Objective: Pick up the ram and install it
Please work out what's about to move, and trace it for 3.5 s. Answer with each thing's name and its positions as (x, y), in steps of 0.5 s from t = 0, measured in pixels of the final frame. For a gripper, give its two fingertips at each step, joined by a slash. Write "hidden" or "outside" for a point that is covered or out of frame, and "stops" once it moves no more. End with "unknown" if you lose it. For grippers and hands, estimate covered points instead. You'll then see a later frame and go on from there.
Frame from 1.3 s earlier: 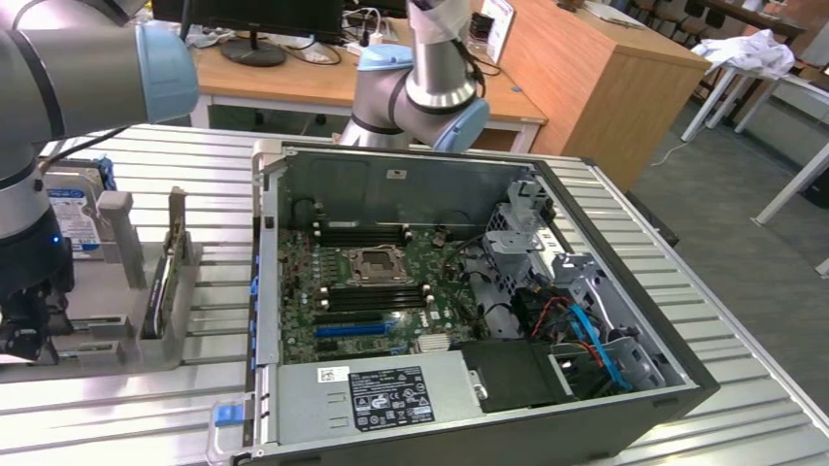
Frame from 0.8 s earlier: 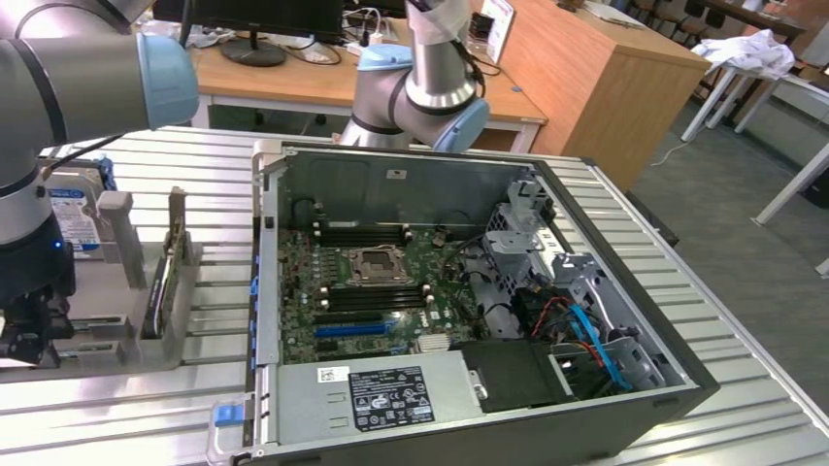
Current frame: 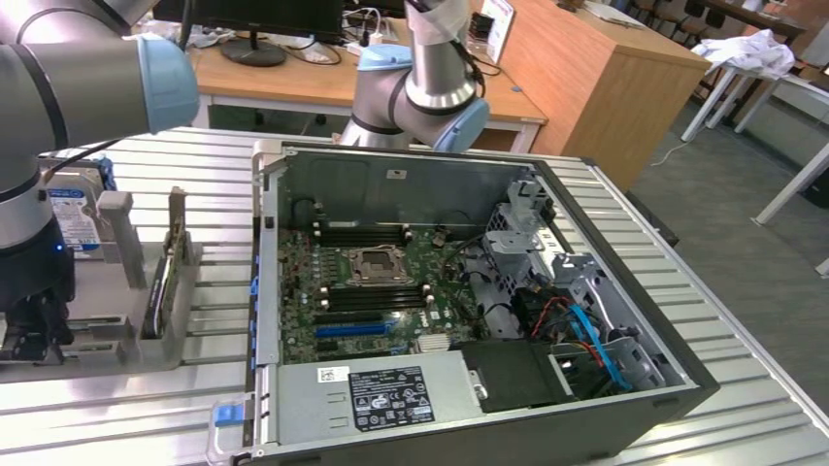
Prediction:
green RAM stick: (54, 353) (53, 350) (51, 347) (50, 344) (45, 331) (40, 316) (35, 301) (31, 289)
gripper: (60, 344)/(50, 364) (57, 353)/(54, 357) (56, 352)/(55, 354) (50, 341)/(49, 343) (43, 327)/(42, 329) (35, 313)/(34, 315) (27, 298)/(26, 300) (28, 282)/(27, 283)

